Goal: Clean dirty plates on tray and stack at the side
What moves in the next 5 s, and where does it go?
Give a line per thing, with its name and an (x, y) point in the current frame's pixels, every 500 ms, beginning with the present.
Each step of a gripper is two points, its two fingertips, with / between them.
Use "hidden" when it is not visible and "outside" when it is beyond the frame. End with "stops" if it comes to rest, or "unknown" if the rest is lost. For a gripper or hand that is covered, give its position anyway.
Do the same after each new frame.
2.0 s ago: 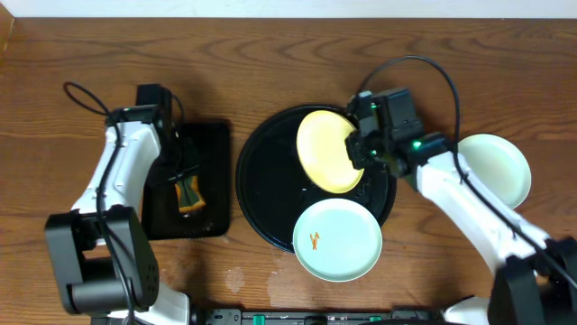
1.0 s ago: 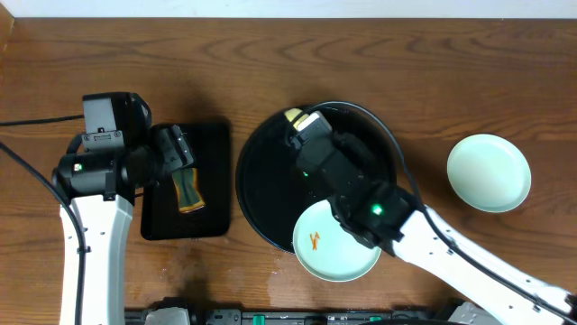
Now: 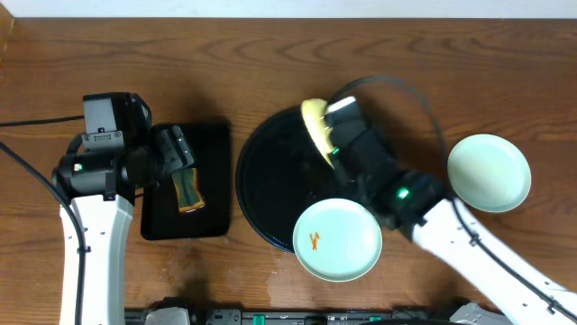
yellow plate: (321, 134) (434, 120) (446, 133) (459, 147) (472, 160) stops
mint plate with sauce stain: (337, 239) (337, 239) (337, 239) (337, 239) (337, 239) (334, 221) (329, 194) (326, 178) stops
robot's left gripper: (152, 163)/(188, 146) (152, 164)/(189, 146) (152, 164)/(189, 146) (155, 164)/(194, 146) (183, 163)/(223, 151) (182, 163)/(223, 151) (199, 160)/(232, 149) (270, 171)/(279, 169) (290, 180)/(291, 179) stops
robot's right gripper: (350, 133)/(354, 131) (461, 128)/(464, 130) (507, 169)/(510, 173) (493, 151)/(507, 168) (371, 205)/(390, 203) (370, 233)/(370, 233) (363, 167)/(363, 167) (364, 163)/(364, 163) (364, 162)/(364, 162) (364, 163)/(364, 163) (352, 168)/(359, 167)

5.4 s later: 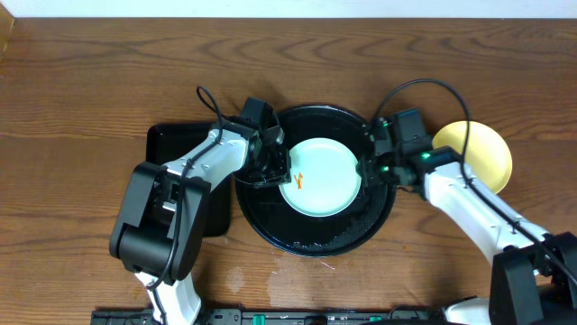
mint plate with sauce stain: (320, 177) (319, 177) (318, 176) (325, 170) (325, 176) (325, 174) (328, 173) (331, 174) (332, 175) (331, 178) (330, 181)
green and yellow sponge: hidden hidden hidden (188, 190) (188, 190) (191, 188) (196, 179) (199, 191) (221, 167) (246, 169) (271, 171)
robot's left gripper: (288, 181)/(289, 180) (288, 178)/(290, 178) (287, 177)/(289, 177) (269, 175)/(285, 170) (190, 186)/(209, 177) (192, 193)/(193, 192) (191, 176)/(192, 175) (197, 195)/(199, 195) (226, 169)/(227, 169) (286, 176)/(287, 176) (292, 176)/(293, 176)
robot's right gripper: (357, 168)/(366, 167) (342, 175)/(353, 177) (344, 176)/(344, 176) (358, 158)/(359, 159) (356, 159)/(357, 159) (358, 159)/(358, 159) (366, 157)/(366, 157) (367, 157)/(367, 157) (367, 157)/(367, 157) (367, 157)/(367, 157) (358, 161)/(366, 159)

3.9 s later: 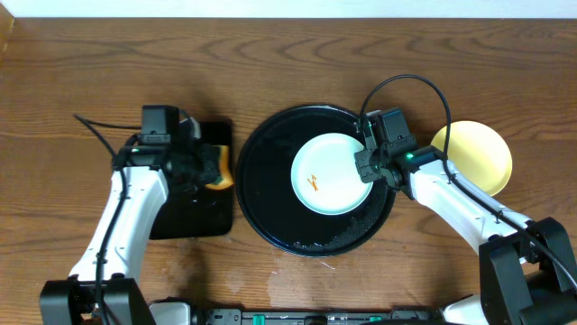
mint plate with sauce stain: (332, 174) (331, 178) (330, 181) (329, 184) (329, 183) (324, 185) (320, 183) (321, 181) (325, 179) stops
green and yellow sponge: (217, 167) (243, 169) (268, 171) (293, 172) (293, 172) (311, 169) (322, 181) (322, 185) (314, 179) hidden hidden
robot's left gripper: (217, 171)/(219, 170) (283, 175)/(284, 174) (291, 177)/(293, 176) (292, 177)/(294, 176) (292, 176)/(294, 176) (308, 166)/(310, 166) (325, 194)/(327, 194) (322, 189)/(324, 189) (305, 177)/(307, 177) (283, 159)/(285, 159) (263, 151)/(265, 151)
robot's right gripper: (367, 157)/(367, 157) (367, 157)/(367, 157) (361, 159)/(367, 158) (343, 164)/(349, 163) (345, 160)/(348, 160) (352, 157)/(352, 157) (353, 154)/(353, 154) (347, 172)/(353, 172) (355, 176)/(355, 176) stops

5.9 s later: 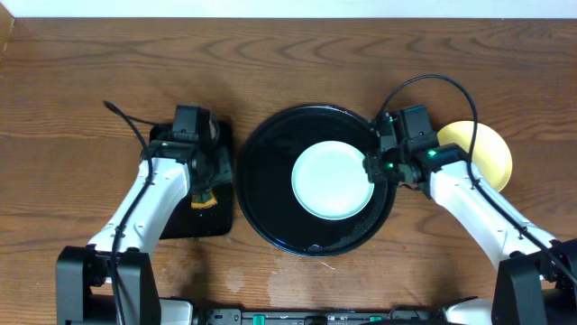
mint plate with sauce stain: (333, 180) (333, 180) (333, 179) (332, 171) (331, 165) (330, 163) (332, 158) (327, 152) (320, 170) (355, 211) (413, 253)
robot's left gripper: (217, 176)/(236, 170) (282, 173)/(287, 171) (296, 180)/(297, 180) (295, 180)/(296, 179) (295, 179)/(296, 179) (295, 179)/(297, 178) (274, 165)/(292, 155) (201, 164)/(225, 150) (187, 167)/(211, 151) (187, 167)/(211, 152) (202, 163)/(226, 152)
robot's right gripper: (365, 163)/(373, 162) (367, 166)/(375, 166) (361, 175)/(369, 176) (378, 166)/(385, 167) (365, 162)/(374, 161) (354, 165)/(355, 165) (365, 160)/(366, 160) (363, 155)/(365, 154) (350, 160)/(350, 160) (356, 156)/(356, 156) (366, 156)/(379, 152)

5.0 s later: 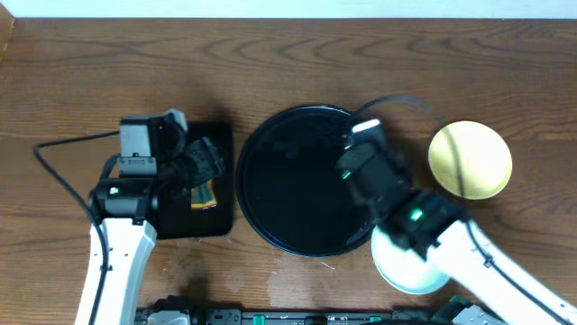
mint plate with sauce stain: (413, 253) (418, 256) (423, 259) (426, 260) (426, 260) (426, 231) (419, 202) (404, 187) (433, 165) (470, 155) (478, 154)
robot's left gripper: (202, 163)/(226, 152) (290, 166)/(315, 171) (331, 177)/(354, 190) (349, 183)/(369, 192) (347, 191)/(367, 199) (347, 191)/(368, 199) (347, 191)/(367, 199) (343, 187)/(363, 194) (316, 172)/(340, 176) (302, 172)/(327, 176) (296, 174)/(323, 178)
robot's right gripper: (366, 156)/(379, 152) (414, 198)/(425, 202) (409, 225)/(424, 233) (431, 224)/(448, 236) (457, 230)/(473, 244) (457, 241)/(458, 242) (452, 230)/(452, 230) (437, 201)/(437, 201) (477, 176)/(477, 176) (508, 182)/(508, 182) (485, 141)/(498, 152)

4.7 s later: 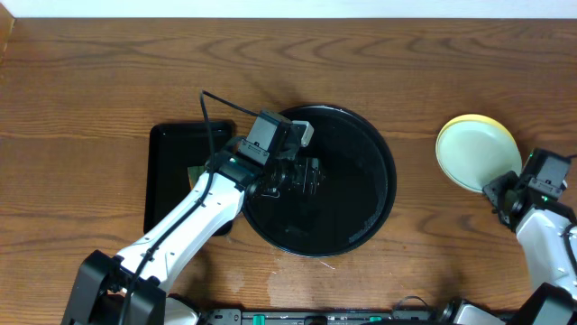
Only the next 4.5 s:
robot's left gripper: (302, 173)/(326, 177) (261, 179)/(291, 180) (139, 152)/(185, 138) (136, 152)/(182, 137) stops
robot's right gripper: (498, 188)/(509, 204) (427, 129)/(442, 132) (361, 122)/(400, 105) (362, 146)/(399, 133) (388, 170)/(436, 130) (402, 196)/(453, 171) (395, 197)/(444, 174) (392, 201)/(438, 179) stops

